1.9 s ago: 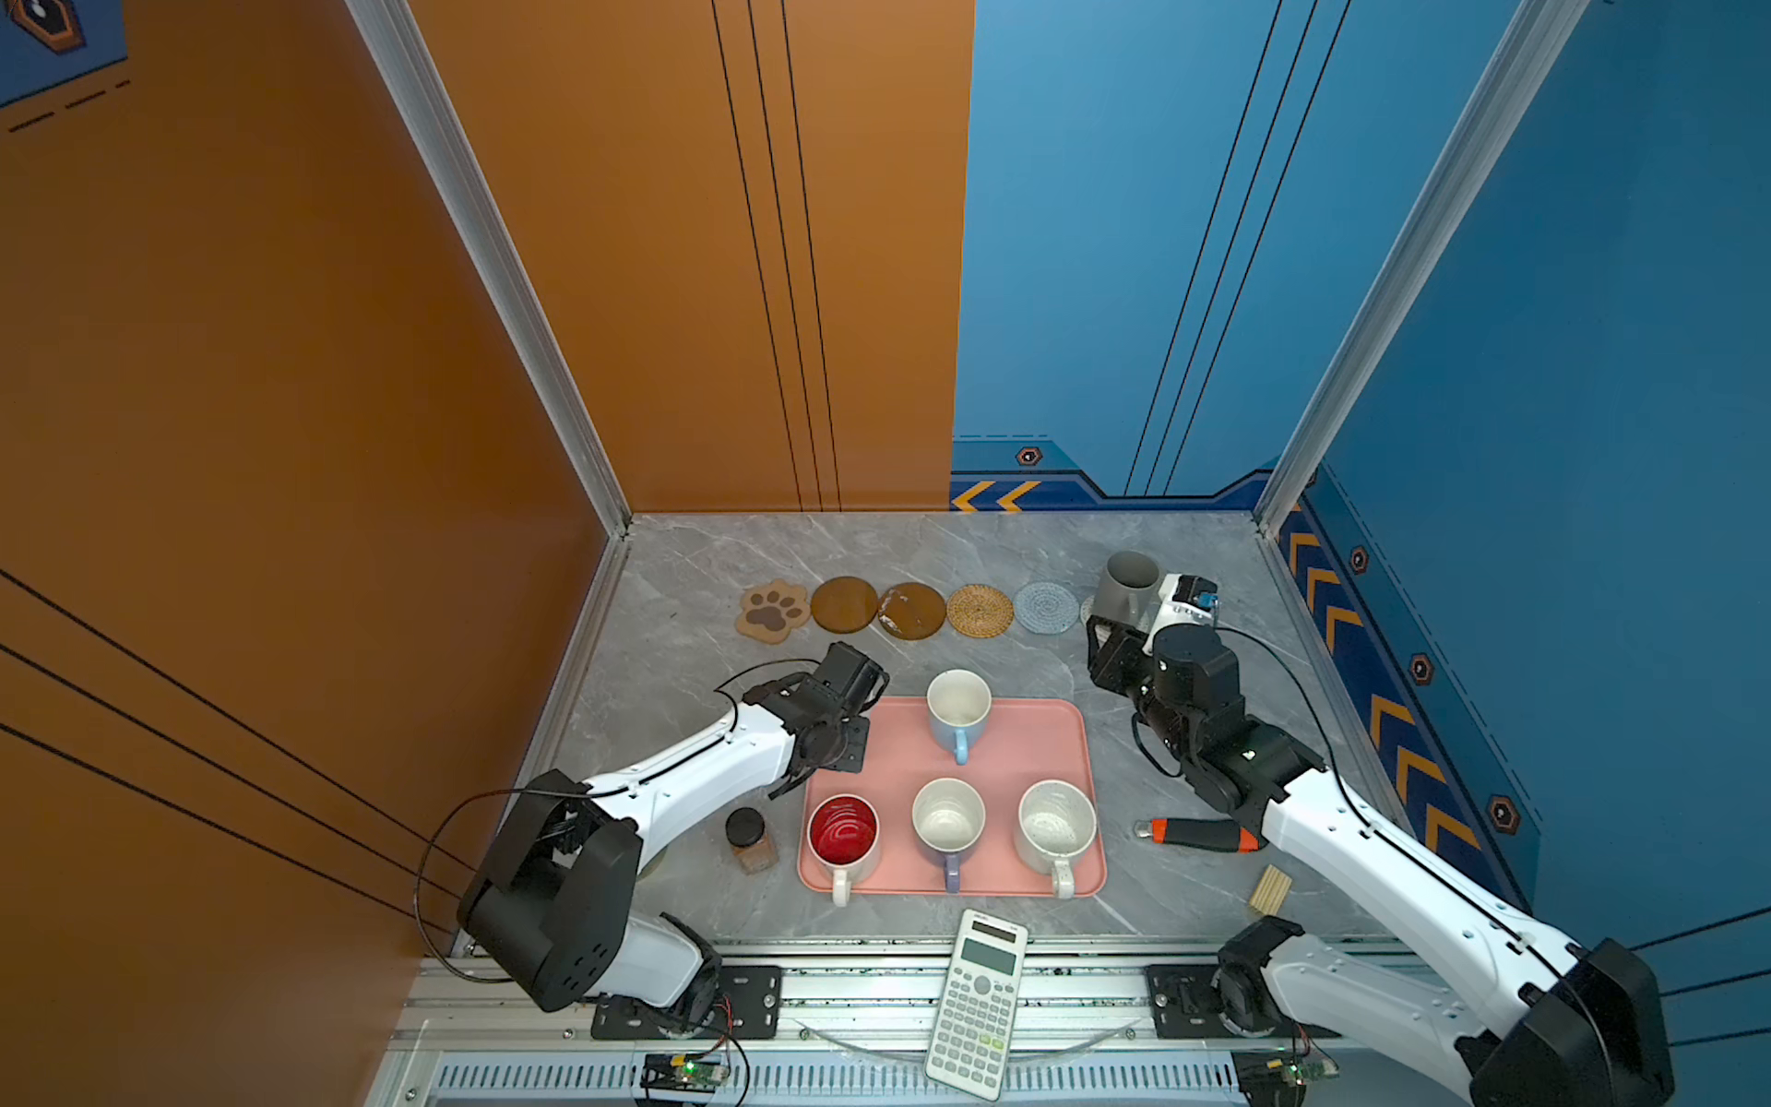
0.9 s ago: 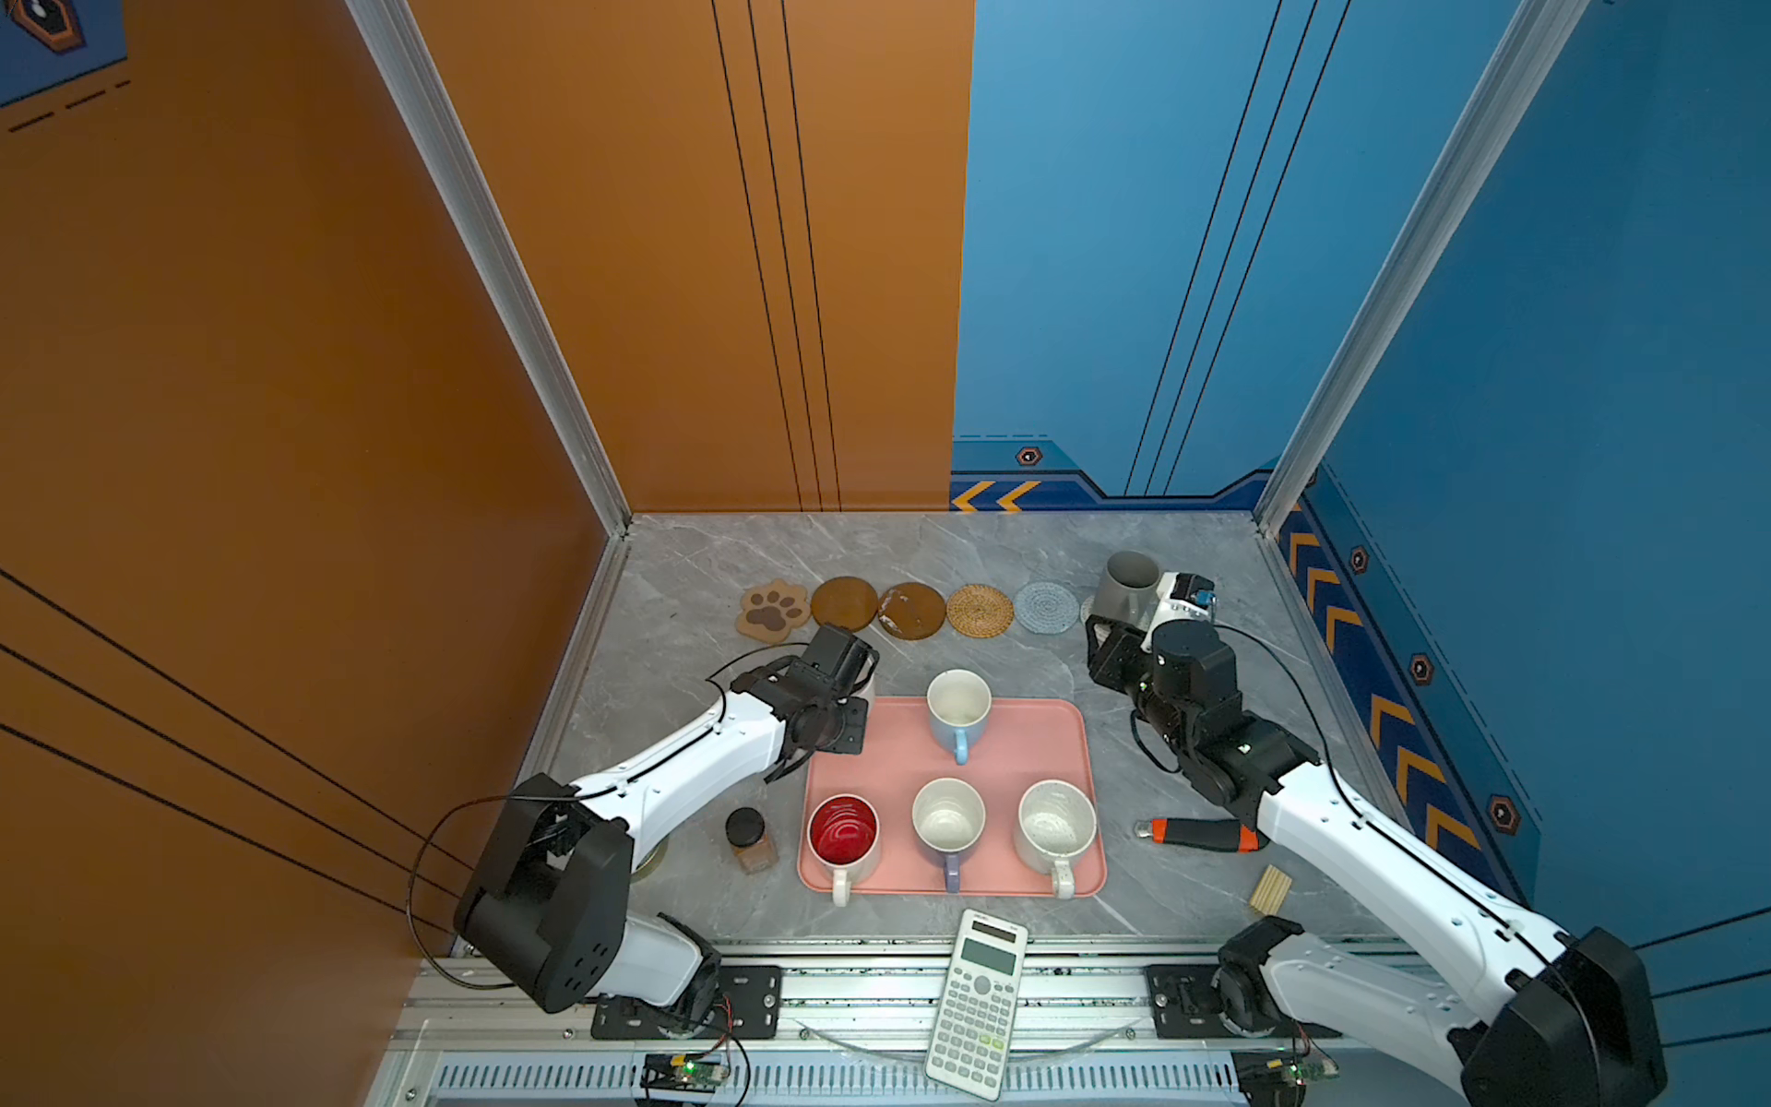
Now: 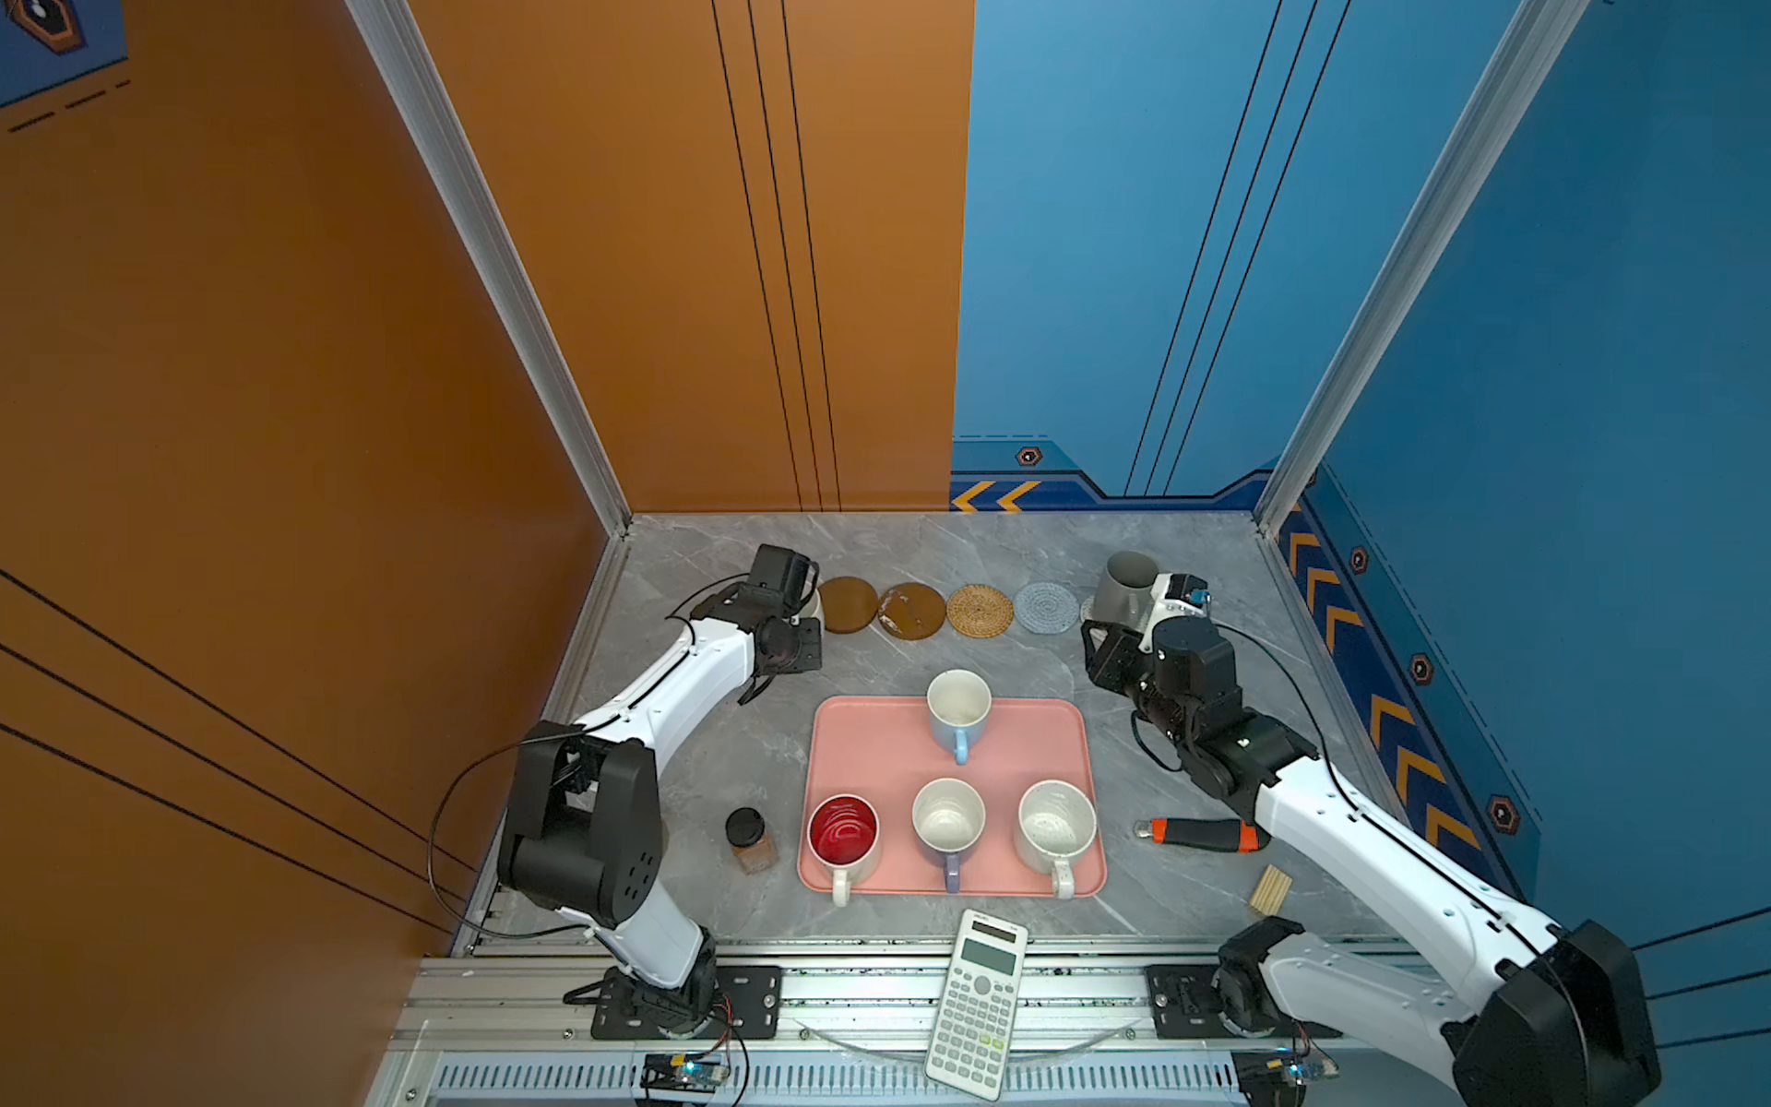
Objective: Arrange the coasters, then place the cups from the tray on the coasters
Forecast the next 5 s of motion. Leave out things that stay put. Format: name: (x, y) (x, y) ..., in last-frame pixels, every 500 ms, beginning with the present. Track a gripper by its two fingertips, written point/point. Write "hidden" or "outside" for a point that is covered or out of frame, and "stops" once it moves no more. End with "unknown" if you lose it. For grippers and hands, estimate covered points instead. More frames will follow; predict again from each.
robot's left gripper: (790, 653)/(799, 652) (783, 626)/(791, 625) (769, 614)/(777, 612) (766, 615)/(773, 614) (766, 617)/(773, 615) (762, 616)/(776, 614) (750, 620)/(788, 612) (757, 604)/(799, 595) (850, 617)/(895, 621) (873, 637)/(922, 648) (838, 630)/(892, 638)
robot's right gripper: (1087, 626)/(1112, 636) (1076, 627)/(1100, 637) (1072, 623)/(1097, 633) (1070, 627)/(1094, 636) (1069, 627)/(1094, 636) (1069, 627)/(1093, 635) (1069, 627)/(1093, 635) (1069, 630)/(1095, 639) (1048, 628)/(1077, 636) (1004, 640)/(1038, 643) (962, 684)/(1000, 681)

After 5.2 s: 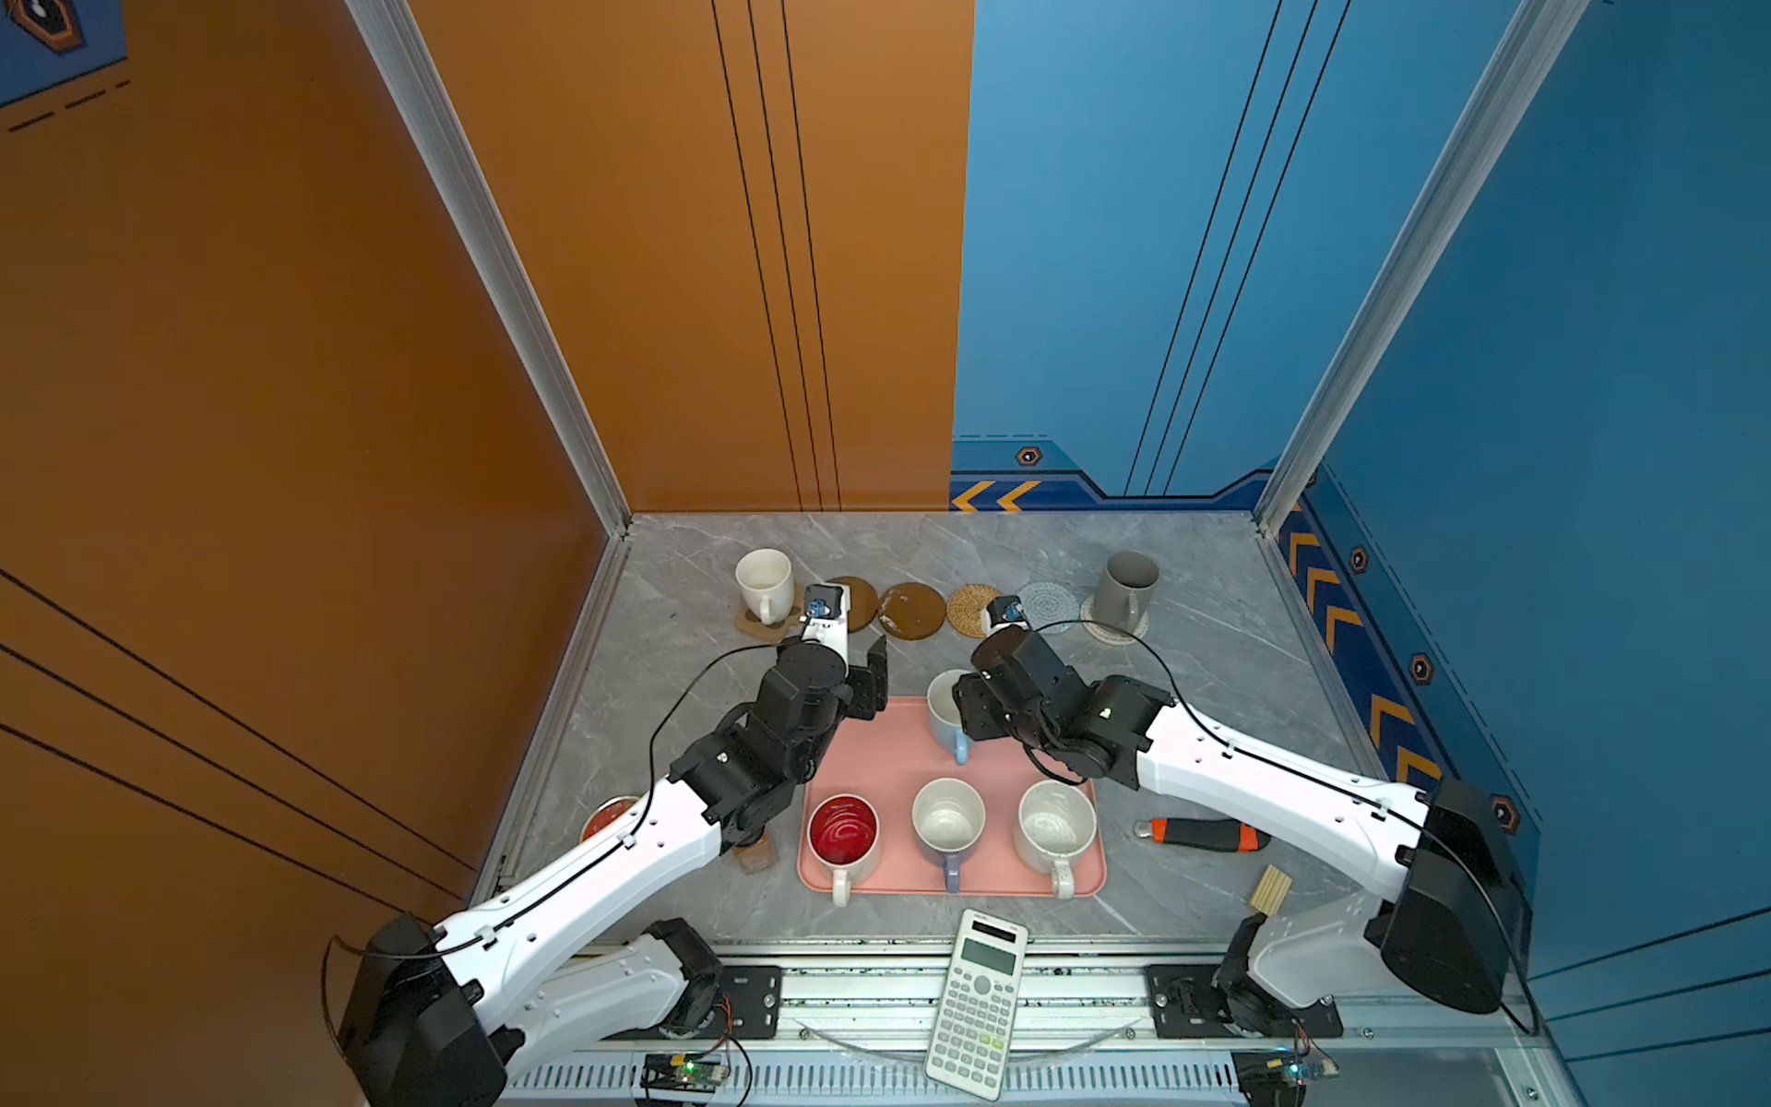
robot's left gripper: (828, 633)/(883, 641) (810, 635)/(867, 642) (802, 636)/(860, 642) stops
robot's right gripper: (957, 692)/(997, 687) (955, 722)/(997, 714) (955, 736)/(998, 728) (950, 750)/(993, 742) (947, 751)/(987, 744) (950, 749)/(986, 743) (951, 747)/(984, 742) (947, 746)/(978, 742) stops

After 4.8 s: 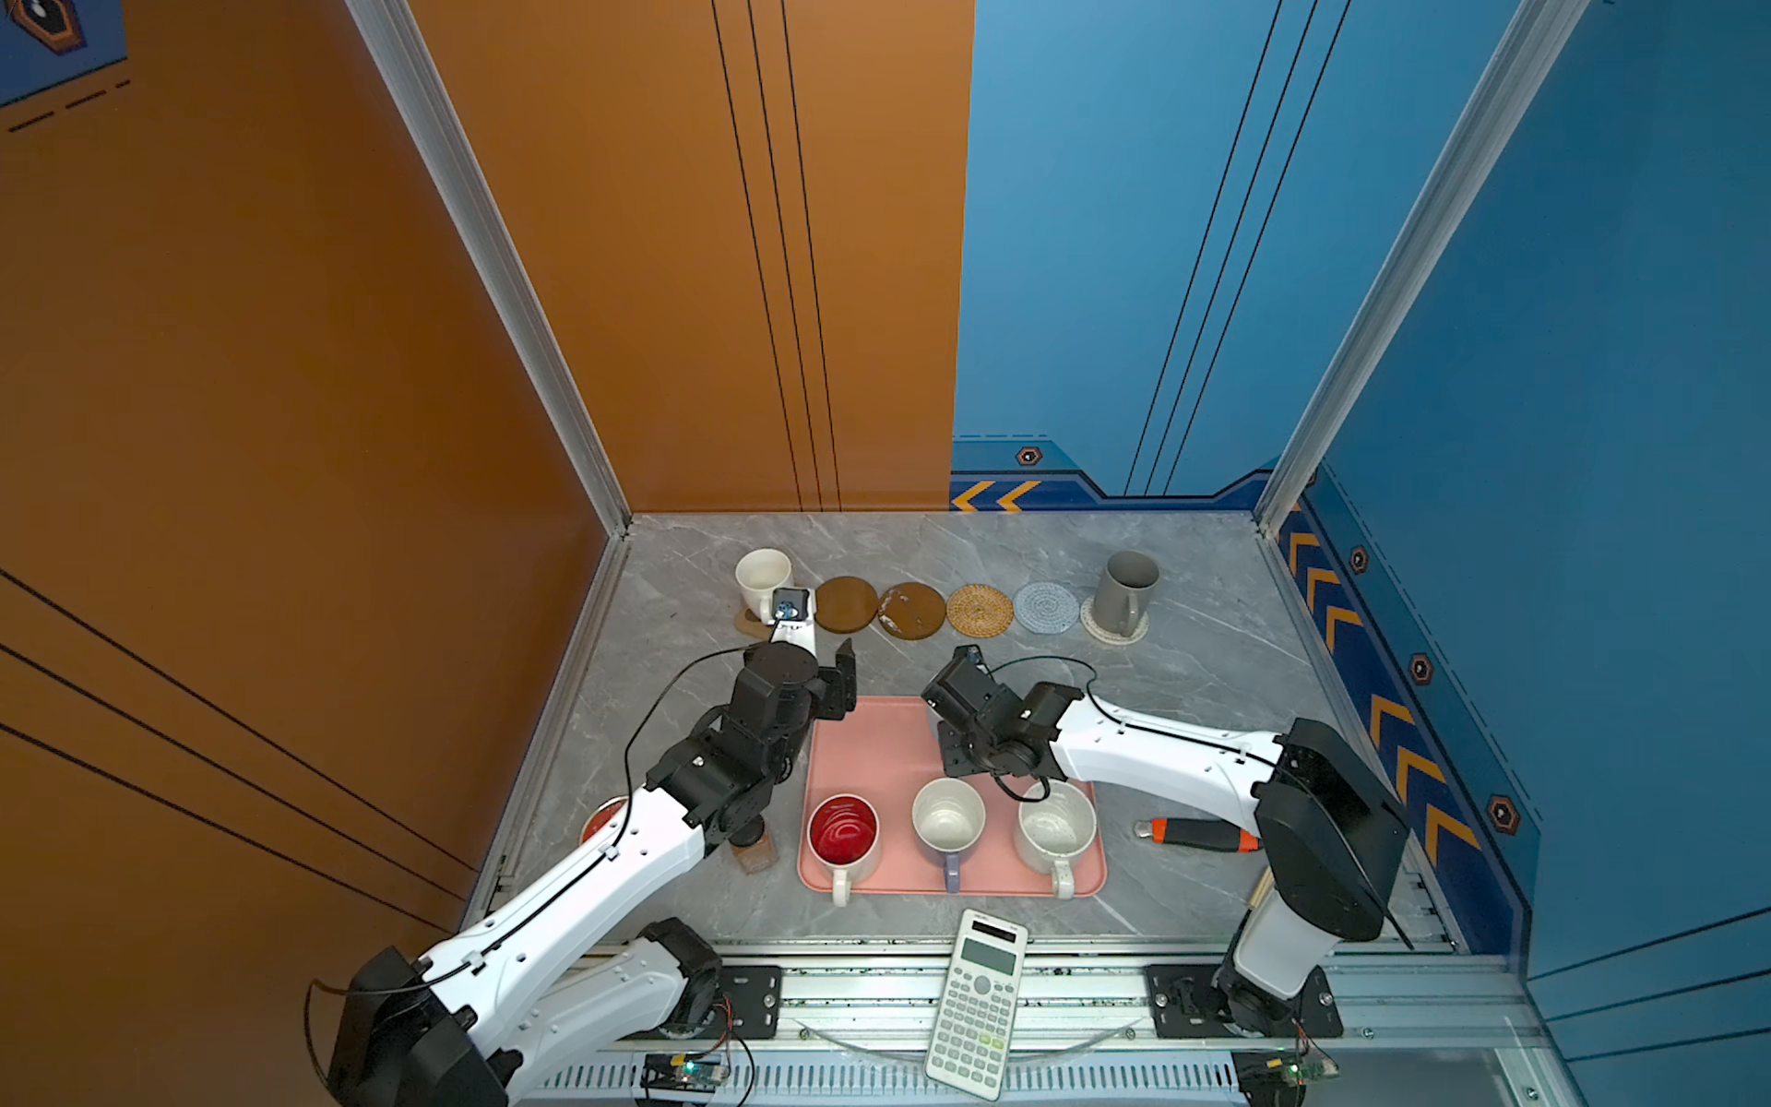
light blue mug: hidden hidden (980, 673) (1023, 607) (1047, 578) stops
robot's right gripper: (959, 745)/(967, 743) (968, 740)/(976, 738) (979, 713)/(987, 712) (1019, 643)/(1026, 642) (1046, 613)/(1053, 613) (1047, 603)/(1053, 604) (1051, 607)/(1057, 608) (1050, 606)/(1057, 607) (1051, 606)/(1057, 607) (1043, 603)/(1062, 604) (1046, 595)/(1069, 596)

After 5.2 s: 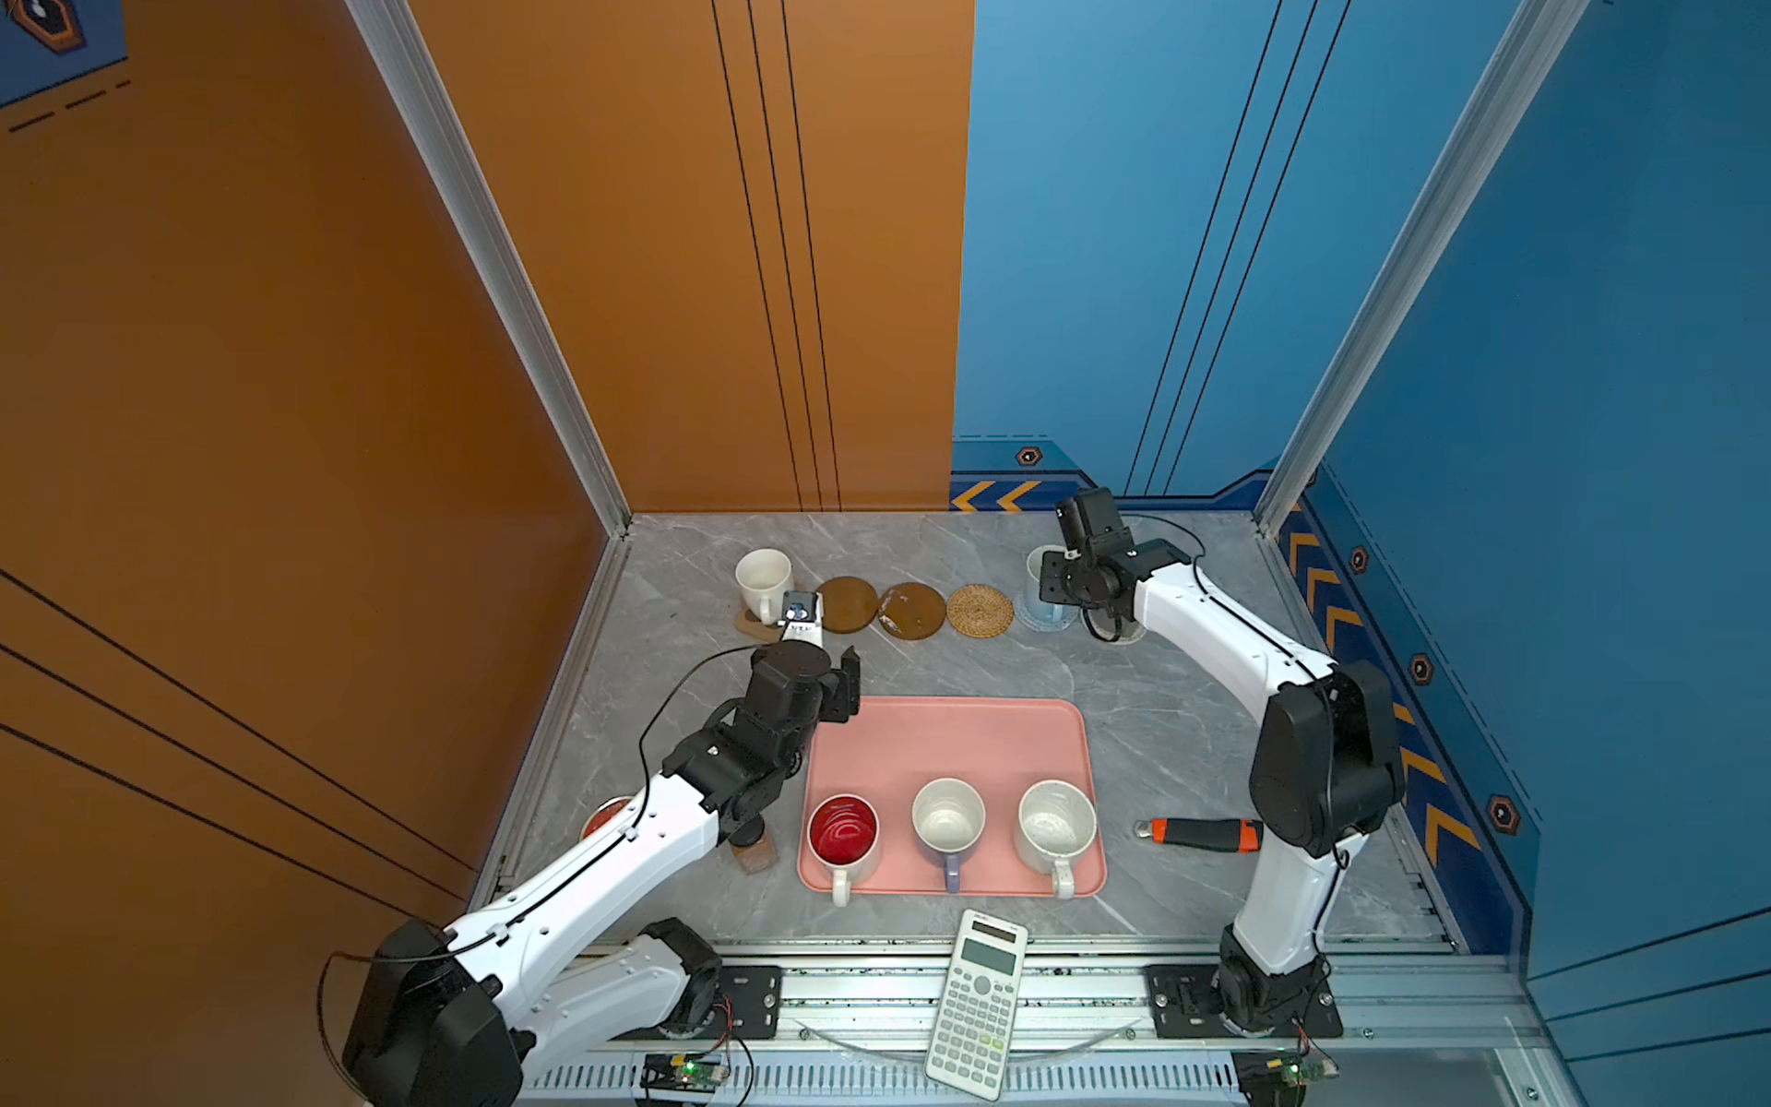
robot's left gripper: (794, 647)/(851, 651) (791, 647)/(847, 652) (790, 647)/(847, 652) (789, 648)/(847, 652) (789, 648)/(846, 653) (789, 648)/(846, 653) (799, 652)/(854, 658) (807, 739)/(859, 753) (818, 812)/(865, 828) (818, 855)/(863, 869) (809, 877)/(854, 888)
robot's right gripper: (1050, 579)/(1074, 581) (1029, 574)/(1056, 574) (1043, 574)/(1074, 578) (1105, 562)/(1175, 612) (1128, 552)/(1182, 616) (1101, 547)/(1163, 594) (1071, 575)/(1136, 615) (1059, 600)/(1123, 636) (1055, 618)/(1118, 652) (1051, 620)/(1112, 654) (1043, 624)/(1102, 656)

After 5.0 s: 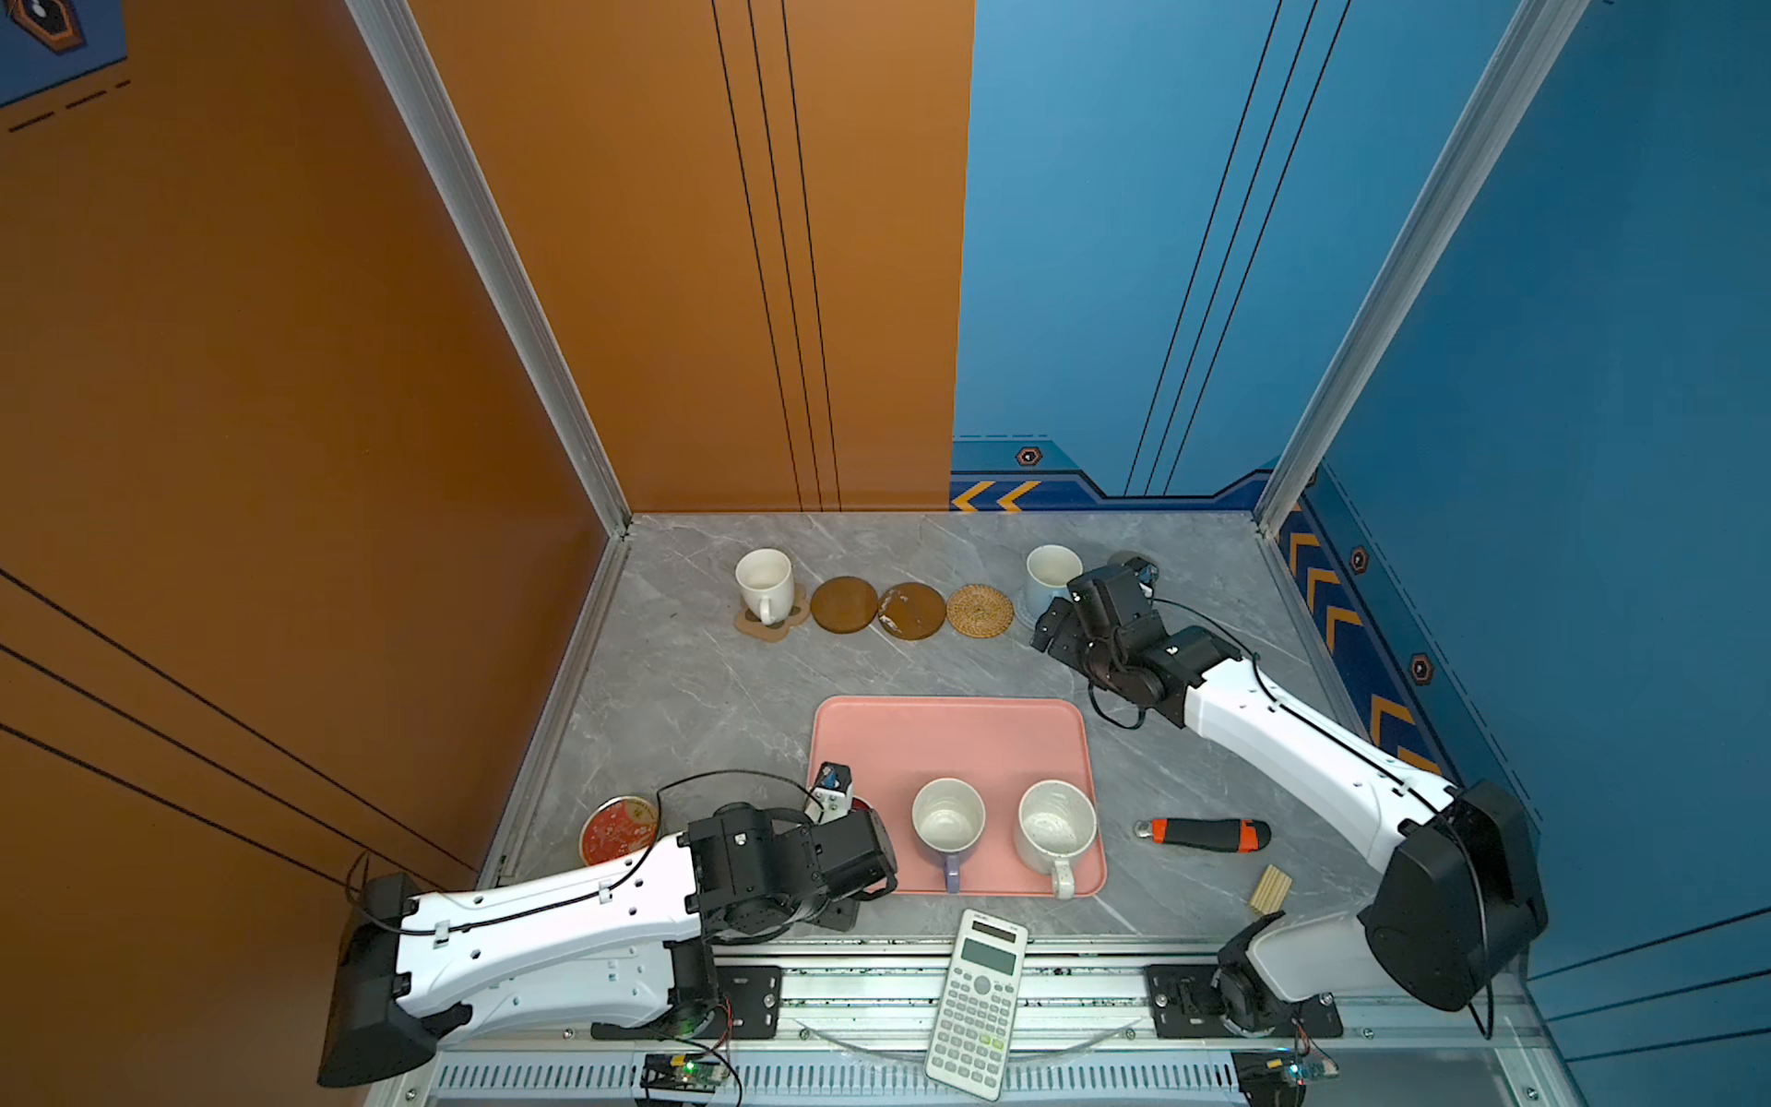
white mug with red interior: hidden (844, 839) (844, 839) (844, 839) (844, 838) (843, 833) (841, 827) (841, 823) (845, 803) (851, 770) (847, 725)
robot's left gripper: (809, 877)/(854, 888) (816, 885)/(859, 895) (826, 888)/(862, 895) (829, 888)/(860, 893) (828, 885)/(854, 889) (829, 879)/(853, 881) (834, 876)/(845, 876) (834, 874)/(845, 875) (839, 861)/(850, 862) (845, 820)/(856, 822) (836, 761)/(847, 762)

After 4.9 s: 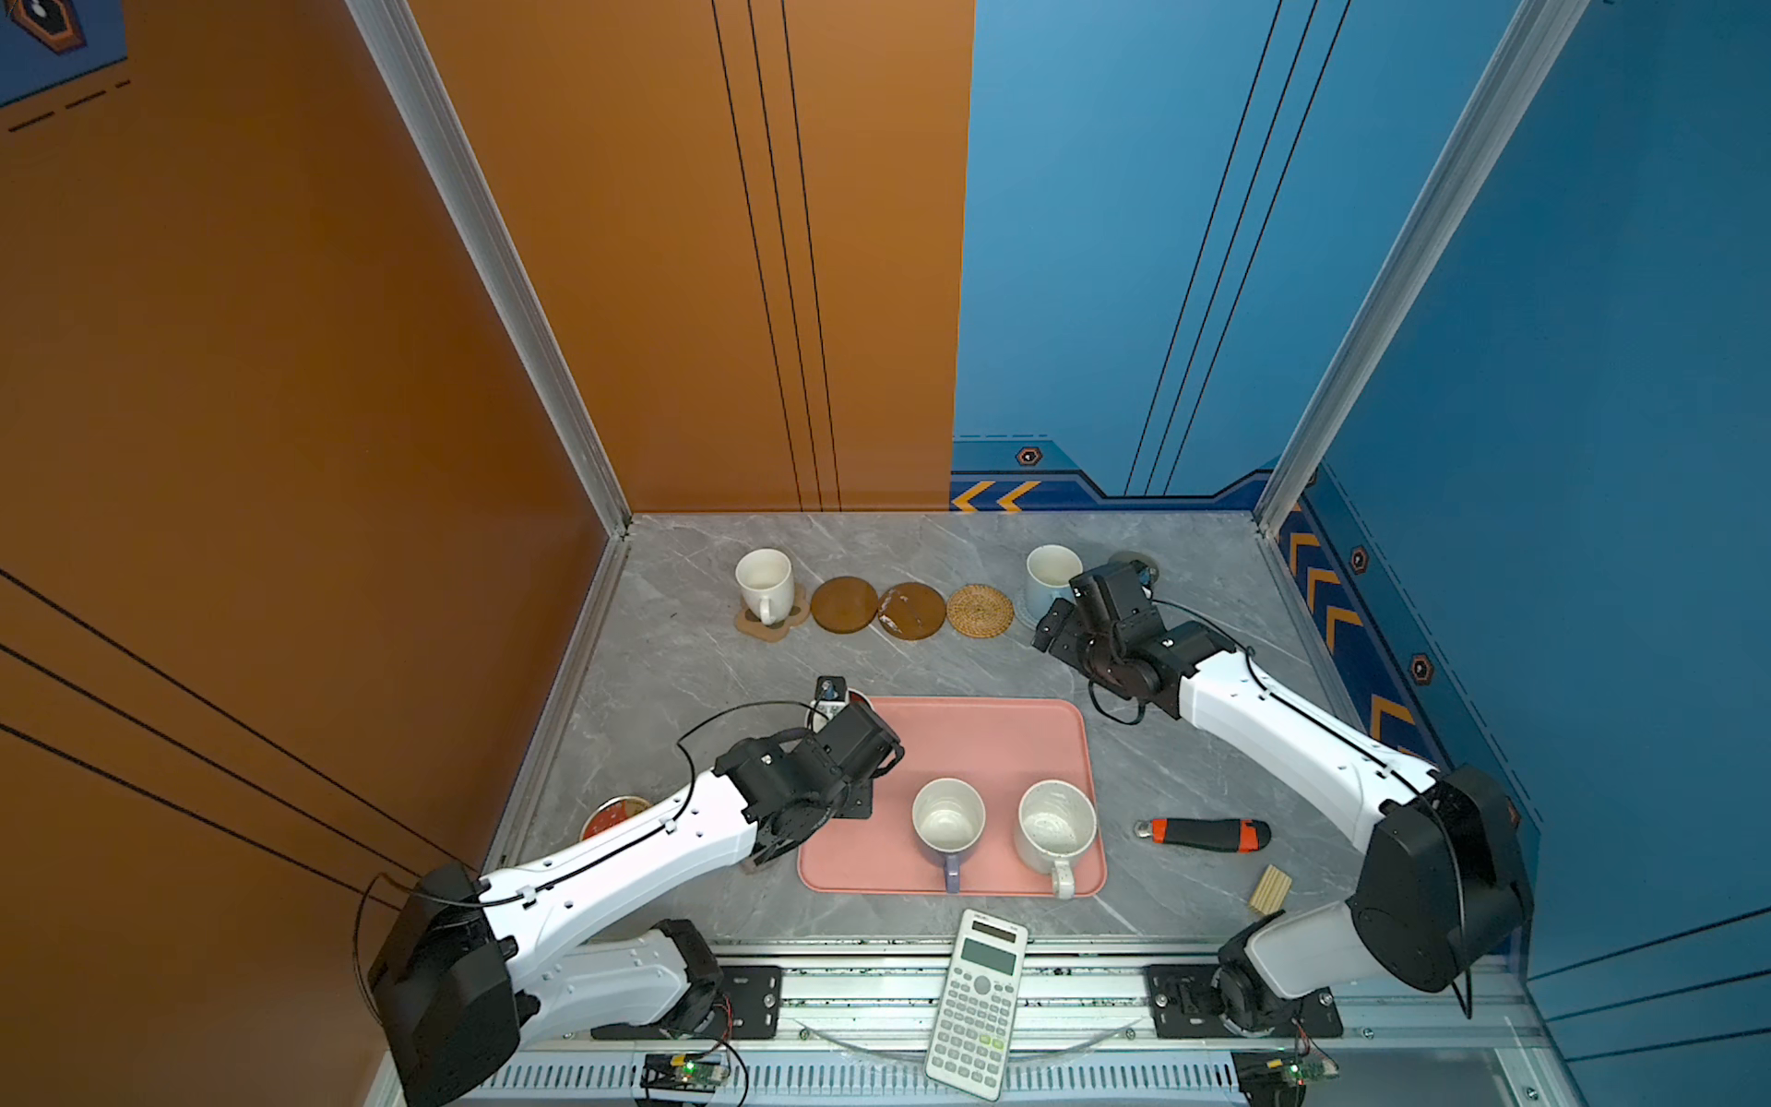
white mug with red interior: (847, 725) hidden hidden hidden hidden hidden hidden hidden hidden (844, 589) (844, 589)
robot's left gripper: (835, 774)/(846, 775) (841, 715)/(851, 715) (845, 653)/(855, 652) (847, 634)/(856, 633) (846, 615)/(855, 614) (841, 612)/(850, 611) (840, 616)/(849, 615) (840, 617)/(849, 616) (839, 618)/(850, 617) (831, 613)/(855, 611) (823, 590)/(851, 587)

